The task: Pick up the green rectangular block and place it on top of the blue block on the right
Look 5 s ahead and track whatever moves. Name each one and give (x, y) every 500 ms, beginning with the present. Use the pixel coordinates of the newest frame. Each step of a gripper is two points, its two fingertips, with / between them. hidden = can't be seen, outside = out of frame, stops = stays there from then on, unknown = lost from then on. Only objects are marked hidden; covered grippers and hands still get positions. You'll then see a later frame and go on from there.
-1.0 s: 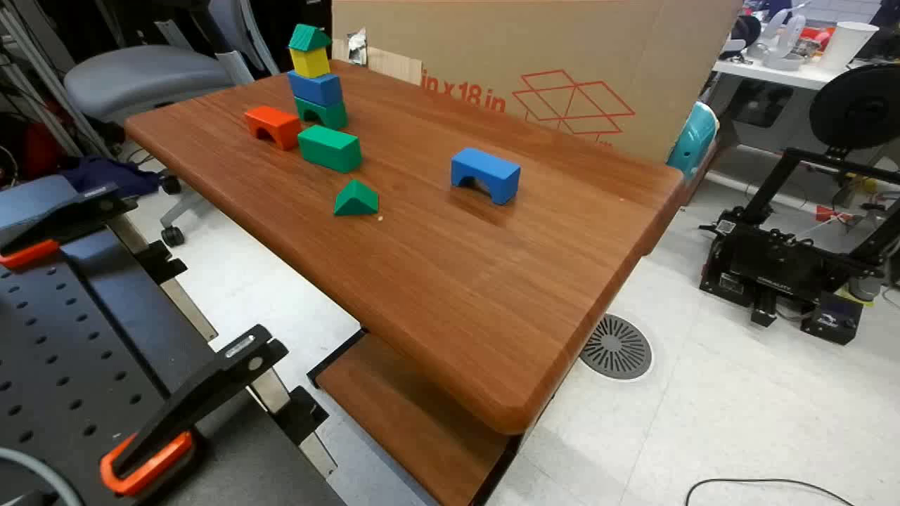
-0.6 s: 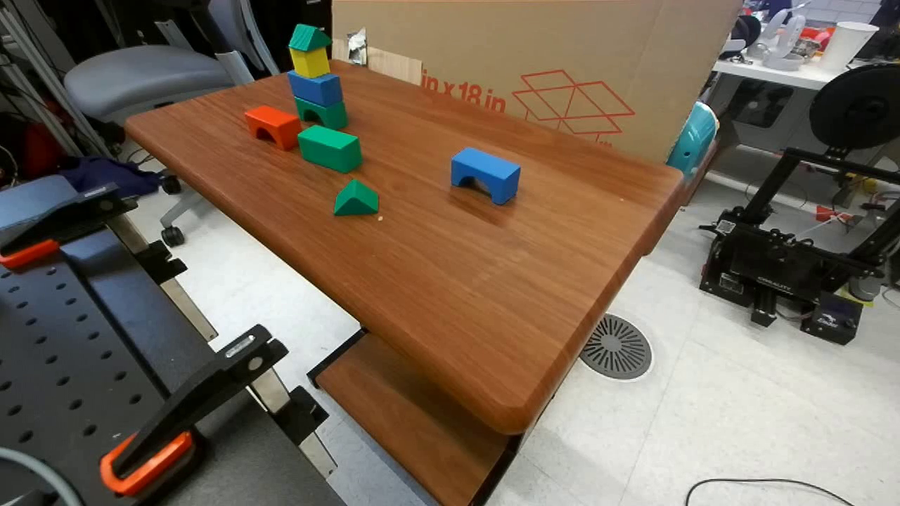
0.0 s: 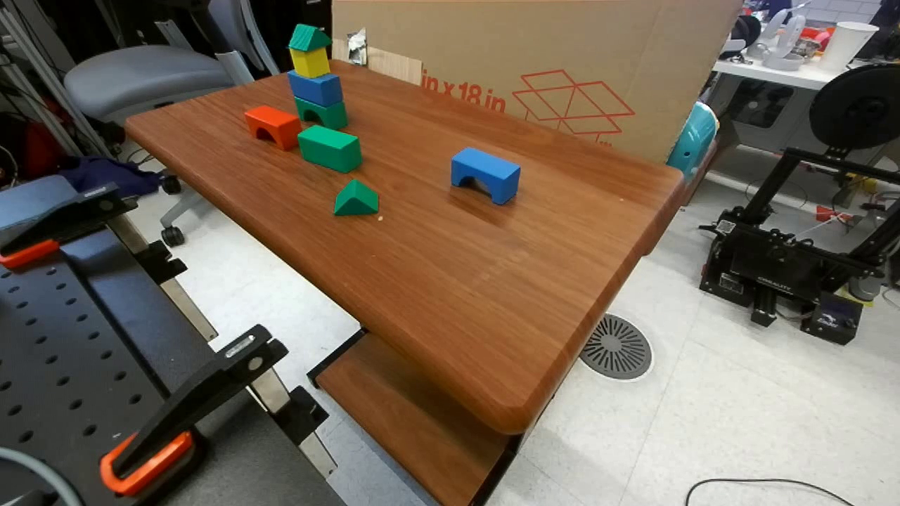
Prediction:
gripper: outside outside outside outside (275, 42)/(188, 29) (318, 117)/(241, 95) (341, 141)/(270, 119) (342, 145)/(275, 124) (350, 147)/(287, 129) (351, 152)/(293, 137) (357, 152)/(315, 142)

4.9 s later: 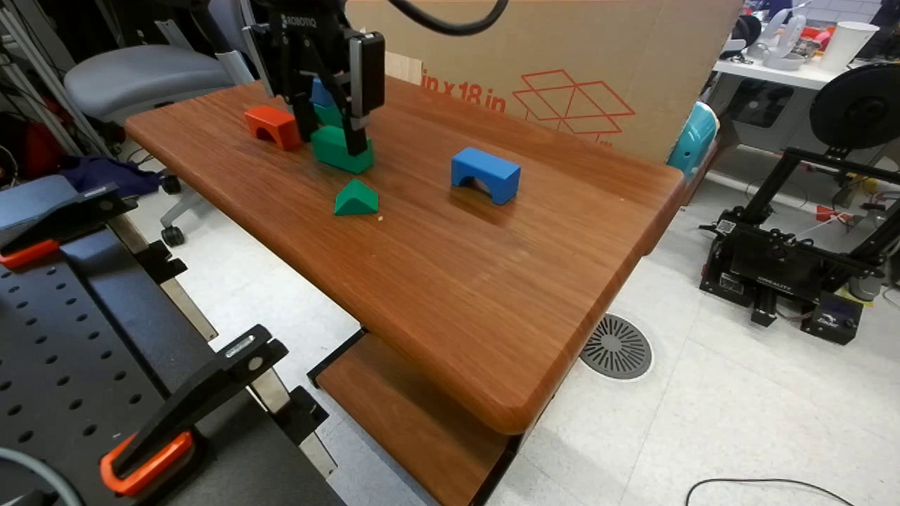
green rectangular block: (342, 149) (343, 140) (398, 104) (440, 99) (472, 113) (499, 134) (500, 144) (492, 147) (483, 145) stops
gripper: (356, 152)/(314, 142) (358, 143)/(316, 133) (410, 95)/(360, 86) (466, 105)/(410, 93) (487, 121)/(430, 107) (522, 140)/(464, 124) (539, 153)/(479, 137) (512, 152)/(456, 137) (509, 151)/(448, 135) (517, 145)/(435, 124) (447, 102)/(364, 79)

